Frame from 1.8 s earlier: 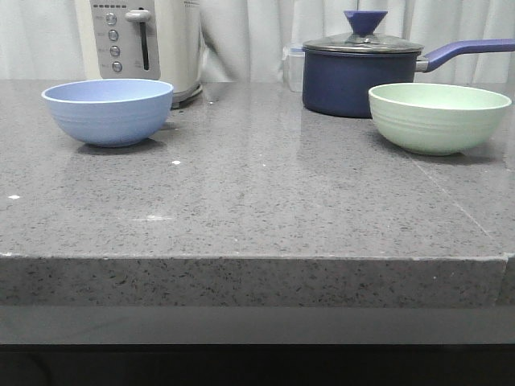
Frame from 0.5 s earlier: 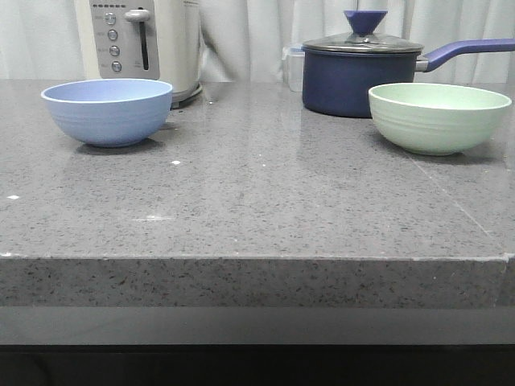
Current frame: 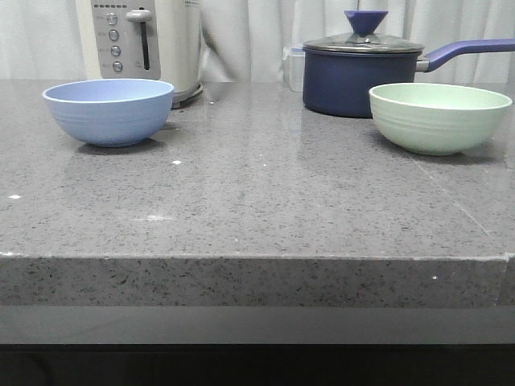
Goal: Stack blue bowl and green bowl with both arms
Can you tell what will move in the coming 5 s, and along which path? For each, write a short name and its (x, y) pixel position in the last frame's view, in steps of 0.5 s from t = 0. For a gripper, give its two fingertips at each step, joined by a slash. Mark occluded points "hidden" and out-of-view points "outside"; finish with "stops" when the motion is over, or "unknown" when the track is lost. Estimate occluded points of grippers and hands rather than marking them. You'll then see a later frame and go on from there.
green bowl: (440, 118) (440, 118) (440, 118) (440, 118) (440, 118) (440, 118) (444, 113) (427, 90) (359, 101) (298, 122) (298, 126)
robot's right gripper: outside outside outside outside outside (475, 85)/outside (491, 94)/(501, 98) (488, 76)/(492, 77) (357, 72)/(361, 73) (341, 95)/(346, 96) (333, 74)/(355, 79)

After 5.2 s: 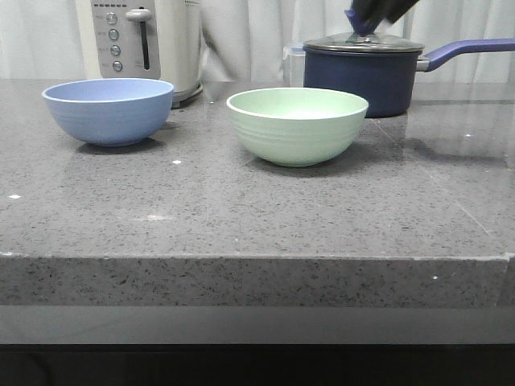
blue bowl: (108, 112) (108, 112) (108, 112) (108, 112) (108, 112) (108, 112) (108, 112) (108, 112) (107, 110) (123, 81) (253, 8)
robot's left gripper: outside outside outside outside outside outside outside (29, 84)/(67, 76) (47, 98)/(70, 93) (57, 65)/(60, 64) outside
robot's right gripper: (358, 3)/(382, 10) (462, 44)/(477, 47) (406, 80)/(406, 80) (387, 105)/(387, 105) stops

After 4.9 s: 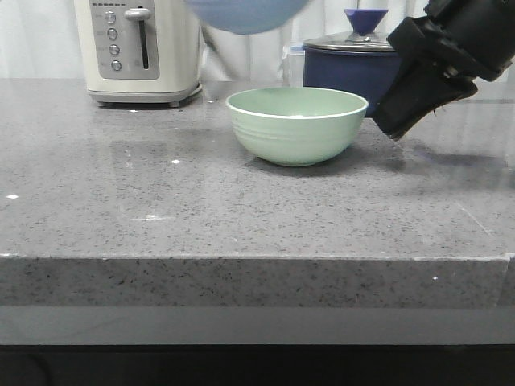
blue bowl: (245, 0) (308, 66) (304, 79) (300, 92) (298, 97) stops
robot's left gripper: outside (248, 39)/(251, 38) (244, 55)/(247, 55) (244, 54)/(247, 54) (232, 43)/(261, 38) outside outside outside outside outside outside
robot's right gripper: (386, 105)/(386, 105) (386, 105)/(386, 105) (386, 105)/(386, 105) (386, 105)/(386, 105) (386, 105)/(386, 105) (386, 105)/(386, 105) (386, 105)/(386, 105) (454, 53)/(454, 53) outside outside outside

